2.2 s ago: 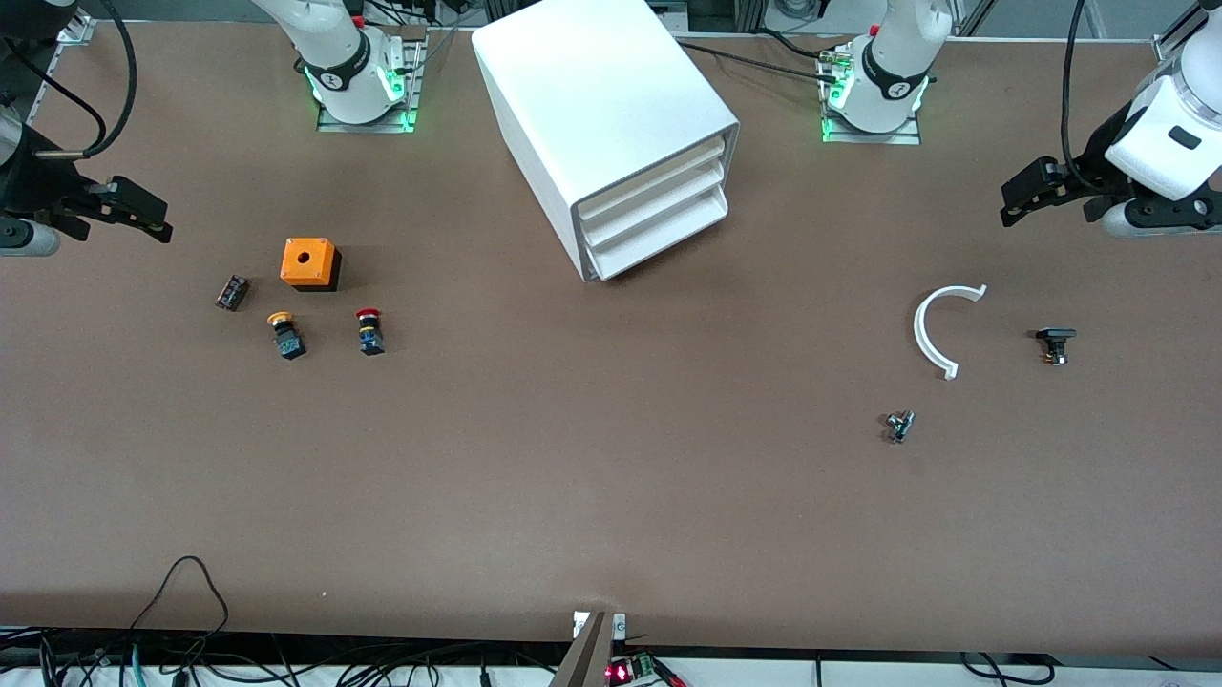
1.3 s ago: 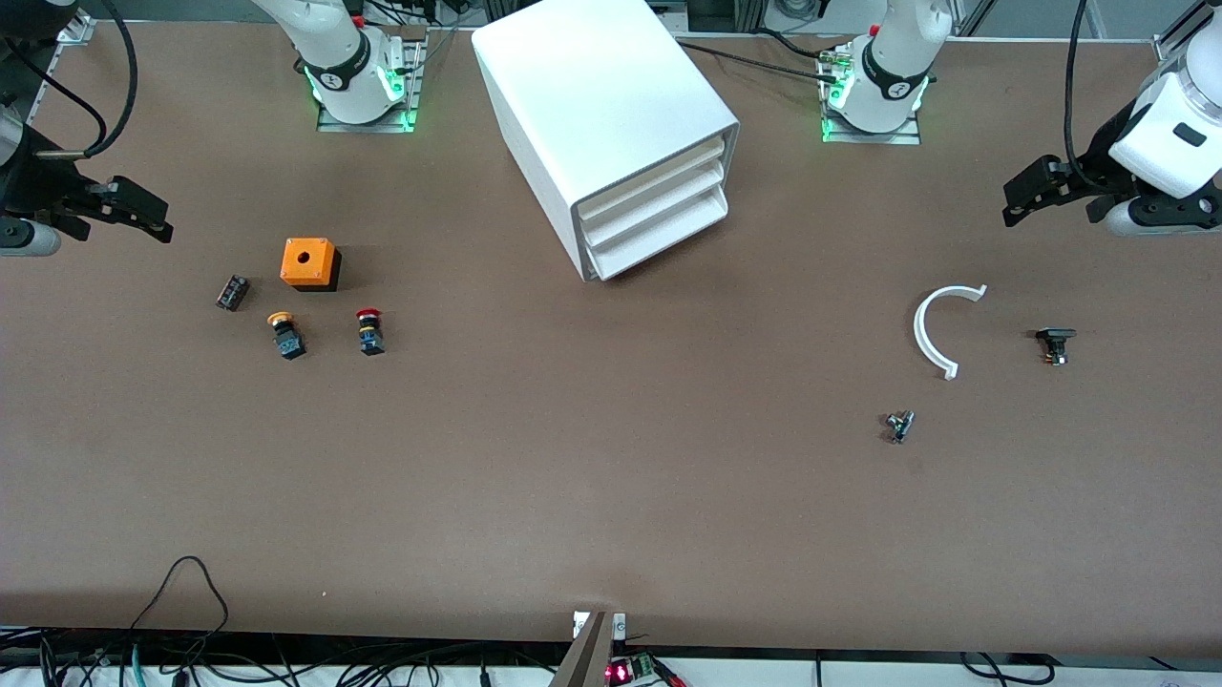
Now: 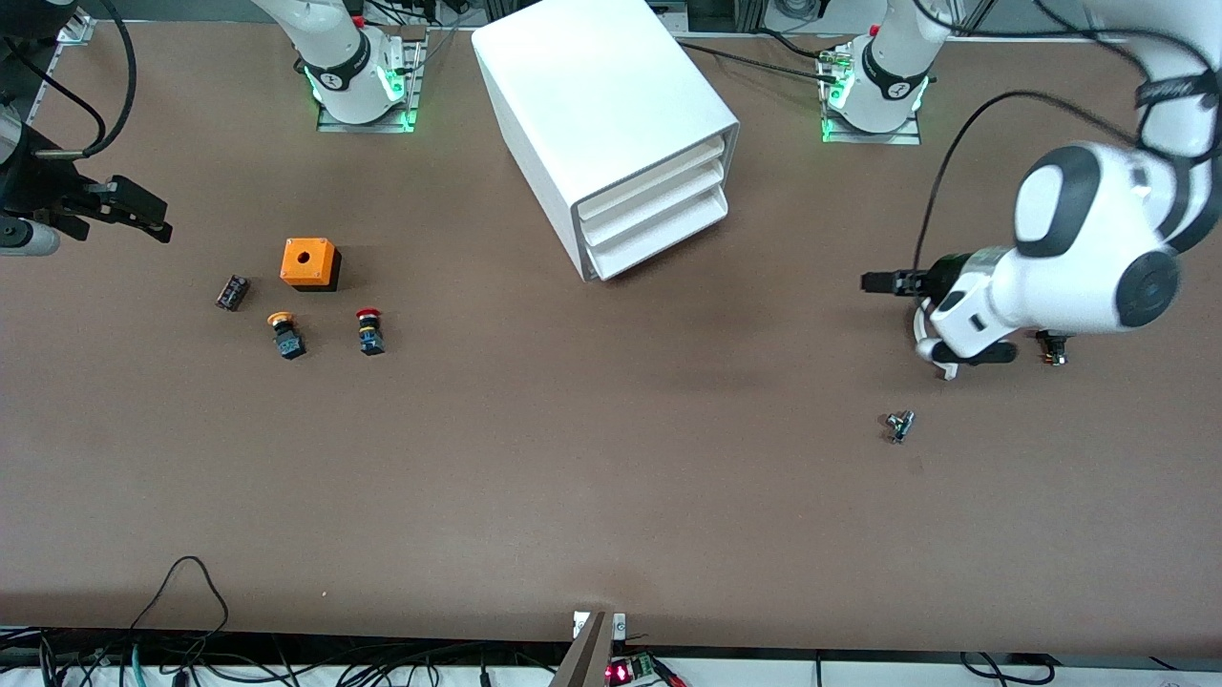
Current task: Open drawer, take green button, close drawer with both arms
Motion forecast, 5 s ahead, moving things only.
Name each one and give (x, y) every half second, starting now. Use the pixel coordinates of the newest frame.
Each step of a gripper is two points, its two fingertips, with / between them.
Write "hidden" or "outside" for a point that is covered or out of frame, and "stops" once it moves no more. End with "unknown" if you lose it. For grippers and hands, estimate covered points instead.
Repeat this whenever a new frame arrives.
white bottom drawer: (628, 197) (628, 197) (628, 197) (628, 197) (650, 225) (680, 265) stops
robot's left gripper: (860, 282)/(911, 284) (770, 272)/(799, 278) (684, 238)/(707, 249) (665, 226)/(679, 234) (684, 252)/(689, 254) (727, 310)/(739, 315) (850, 343)/(879, 361) (1019, 261)/(1074, 287) (1046, 212)/(1127, 221) (1046, 223)/(1127, 227) (1064, 226)/(1142, 227)
robot's right gripper: (88, 233)/(164, 235) (91, 233)/(167, 236) (94, 230)/(170, 233) (106, 232)/(180, 234) (132, 228)/(202, 227) (187, 243)/(254, 237) (302, 266)/(367, 245) (469, 317)/(515, 270) (612, 327)/(636, 271) (672, 318)/(686, 266) (683, 303)/(689, 254)

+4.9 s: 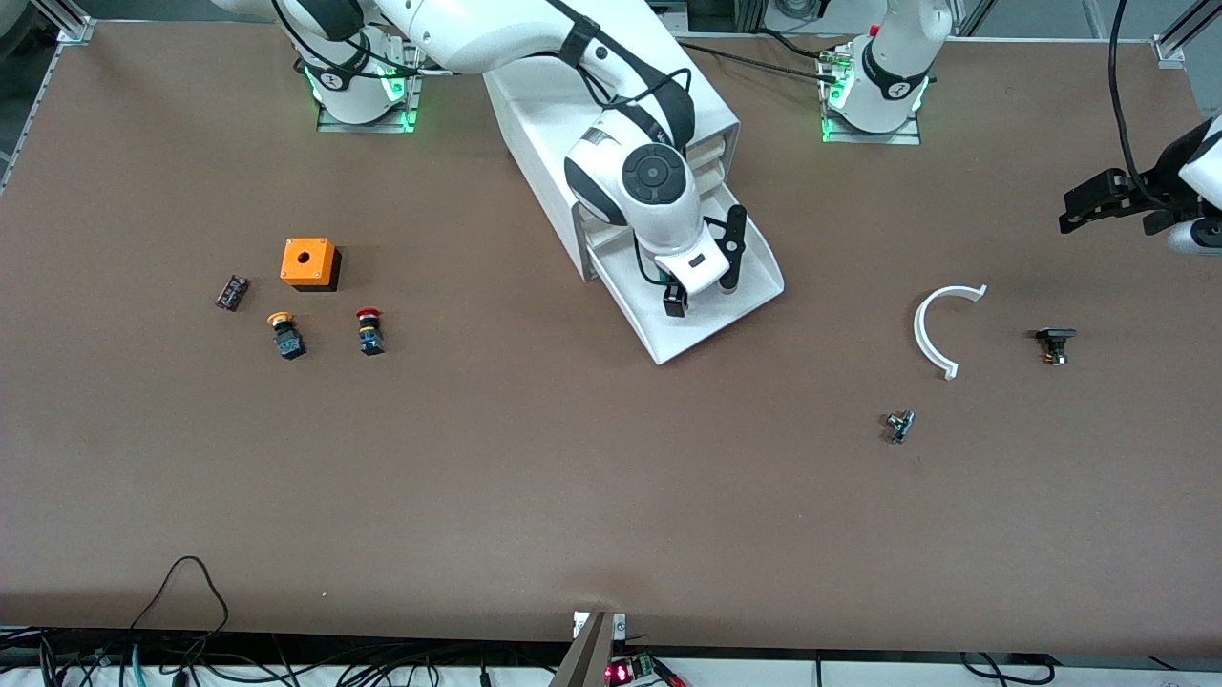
white bottom drawer: (684, 271) (684, 271) (684, 271) (684, 271) (684, 271) (684, 271) (684, 271) (678, 263) (650, 226) (635, 205) (629, 197)
green button: hidden (684, 273) (686, 274) (689, 276) (675, 281) (630, 294) hidden hidden (460, 326) stops
robot's left gripper: (1064, 226)/(1142, 227) (1063, 227)/(1141, 228) (1064, 227)/(1141, 229) (1065, 234)/(1143, 235) (1043, 264)/(1117, 265) (914, 332)/(972, 319) (799, 395)/(845, 377) (727, 366)/(770, 347) (673, 301)/(719, 291) (653, 261)/(700, 256) (645, 250)/(691, 246)
robot's right gripper: (681, 307)/(689, 258) (684, 296)/(686, 247) (682, 296)/(683, 258) (685, 289)/(684, 267) (699, 289)/(698, 267) (606, 322)/(613, 296) (457, 364)/(477, 344) (421, 353)/(446, 344) (420, 350)/(444, 348) (435, 336)/(457, 335) (427, 327)/(474, 328)

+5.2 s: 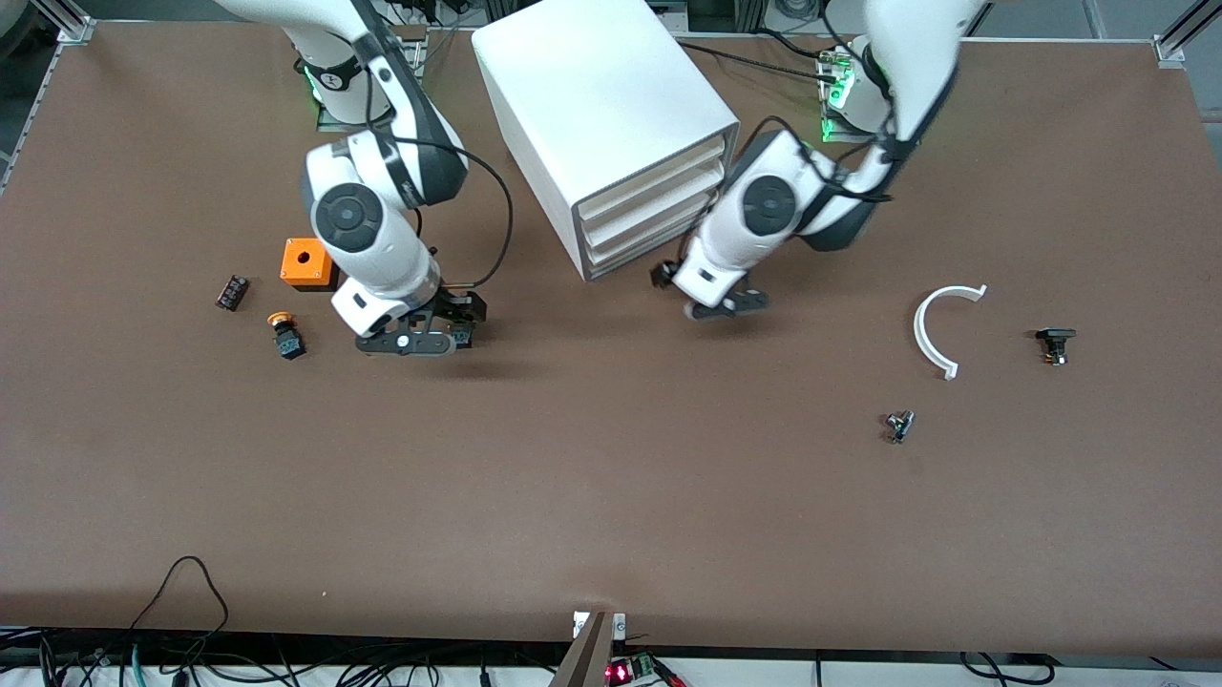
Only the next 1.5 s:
robot's left gripper: (662, 282)/(709, 274) (820, 321)/(873, 306) (967, 240)/(1035, 238) (1021, 199)/(1098, 197)
robot's right gripper: (415, 323)/(469, 324) (313, 303)/(379, 313) (162, 286)/(231, 307) (100, 280)/(173, 286)

